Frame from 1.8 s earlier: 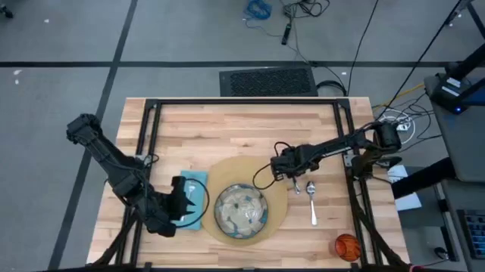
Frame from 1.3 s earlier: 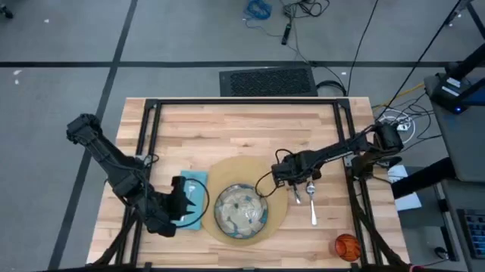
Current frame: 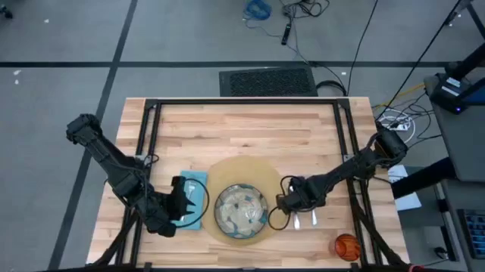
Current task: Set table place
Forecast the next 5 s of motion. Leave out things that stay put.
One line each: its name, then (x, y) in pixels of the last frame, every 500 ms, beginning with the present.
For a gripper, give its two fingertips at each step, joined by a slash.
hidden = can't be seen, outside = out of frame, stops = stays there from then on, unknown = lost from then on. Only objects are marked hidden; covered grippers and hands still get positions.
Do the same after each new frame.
orange translucent cup: (346, 247) (346, 247) (346, 247) (346, 247) (346, 247) (346, 247) (346, 247) (346, 247) (346, 246) (340, 232) (306, 184)
left gripper: (196, 205)/(195, 212) (196, 205)/(195, 212) (196, 205)/(195, 212) (196, 205)/(195, 212) (197, 208)/(197, 215) (209, 208)/(208, 216) (216, 200)/(216, 209) (218, 199)/(218, 207) (218, 199)/(218, 207) (218, 196)/(218, 204) (210, 177)/(211, 184)
right gripper: (292, 207)/(296, 206) (291, 207)/(298, 206) (290, 206)/(298, 206) (290, 206)/(298, 205) (287, 207)/(296, 208) (320, 228)/(330, 232) (338, 239)/(347, 246) (341, 242)/(350, 251) (342, 241)/(346, 248) (336, 227)/(340, 234) (304, 179)/(309, 186)

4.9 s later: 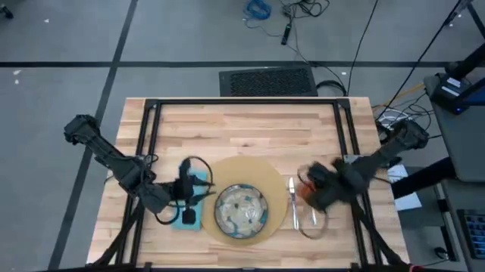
orange translucent cup: (310, 192) (290, 152) (285, 145) (288, 146) (287, 148) stops
left gripper: (215, 184)/(216, 192) (189, 149)/(193, 155) (192, 132)/(196, 138) (201, 129)/(205, 135) (204, 130)/(207, 135) (205, 131)/(208, 136) (205, 132)/(208, 137) (202, 132)/(205, 137) (196, 131)/(198, 137) (192, 141)/(194, 147) (194, 146)/(196, 151)
right gripper: (308, 186)/(312, 193) (288, 151)/(294, 156) (281, 144)/(287, 149) (283, 143)/(289, 148) (279, 145)/(286, 149) (275, 143)/(282, 148) (275, 138)/(284, 145) (289, 140)/(298, 147) (310, 147)/(311, 157) (299, 169)/(302, 178) (297, 170)/(301, 178)

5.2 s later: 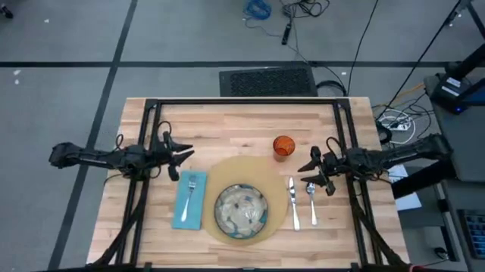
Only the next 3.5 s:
left gripper: (193, 146)/(195, 151) (196, 157)/(197, 163) (197, 163)/(198, 169) stops

